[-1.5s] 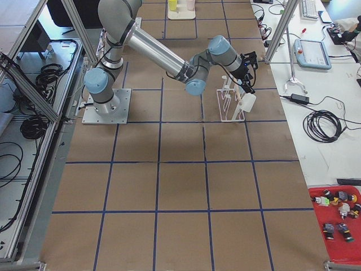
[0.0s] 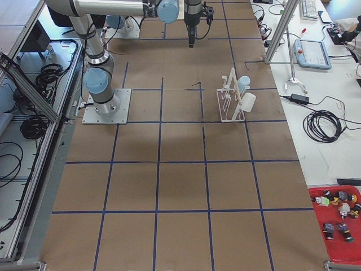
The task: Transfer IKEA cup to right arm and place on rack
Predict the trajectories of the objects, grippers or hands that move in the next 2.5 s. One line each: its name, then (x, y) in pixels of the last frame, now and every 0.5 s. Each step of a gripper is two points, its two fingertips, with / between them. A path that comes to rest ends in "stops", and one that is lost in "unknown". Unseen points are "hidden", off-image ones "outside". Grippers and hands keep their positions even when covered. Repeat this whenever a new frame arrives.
robot's right gripper: (192, 35)/(191, 47) (182, 34)/(181, 46) stops

